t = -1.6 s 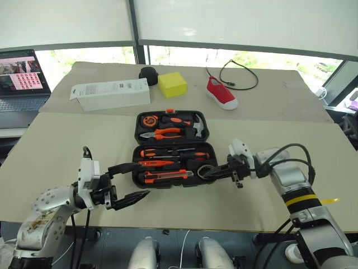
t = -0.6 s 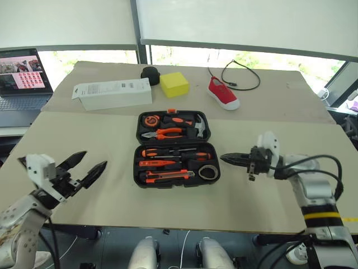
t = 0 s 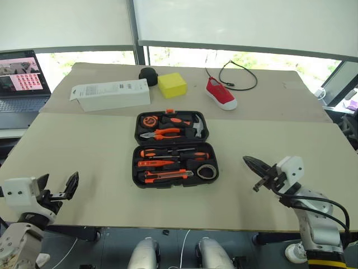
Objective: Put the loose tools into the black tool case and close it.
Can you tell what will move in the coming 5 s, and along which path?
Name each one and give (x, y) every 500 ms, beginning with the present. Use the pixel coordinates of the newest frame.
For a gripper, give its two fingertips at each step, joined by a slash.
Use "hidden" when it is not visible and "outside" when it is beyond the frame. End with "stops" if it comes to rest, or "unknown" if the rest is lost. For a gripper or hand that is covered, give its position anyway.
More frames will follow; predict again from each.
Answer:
black tool case: (174, 150) (173, 150) (174, 152) (174, 163) (170, 178) (169, 179) (170, 179) (171, 176) (172, 166) (172, 165) (172, 180)
left gripper: (49, 174)/(77, 171) (88, 151)/(102, 151) (122, 142)/(125, 143) (136, 156)/(137, 158) (129, 166)/(131, 169) (129, 156)/(134, 160) (144, 147)/(146, 150) (143, 148)/(143, 151) (136, 143)/(137, 146) (118, 148)/(126, 155) (105, 155)/(114, 164)
right gripper: (243, 156)/(243, 158) (228, 145)/(227, 147) (213, 140)/(213, 142) (207, 153)/(207, 155) (216, 166)/(215, 170) (222, 161)/(220, 166) (211, 159)/(210, 162) (208, 156)/(208, 159) (212, 149)/(211, 152) (223, 151)/(221, 159) (239, 181)/(237, 190)

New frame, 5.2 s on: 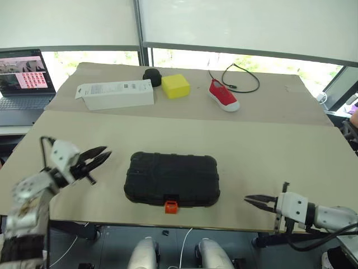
black tool case: (172, 180) (164, 175) (163, 170) (164, 169) (161, 170) stops
left gripper: (107, 147)/(111, 151) (120, 152)/(122, 156) (126, 168)/(127, 171) (128, 161)/(128, 163) (162, 151)/(162, 153) (170, 148)/(171, 150) (170, 148)/(171, 150) (169, 148)/(170, 150) (170, 148)/(170, 150) (172, 151)/(172, 152) (173, 153)/(174, 155)
right gripper: (245, 197)/(244, 200) (215, 187)/(214, 189) (204, 158)/(203, 160) (209, 174)/(209, 176) (200, 184)/(200, 186) (188, 186)/(188, 188) (188, 183)/(188, 185) (190, 181)/(190, 183) (189, 182)/(189, 184) (188, 181)/(188, 182) (186, 179)/(186, 180)

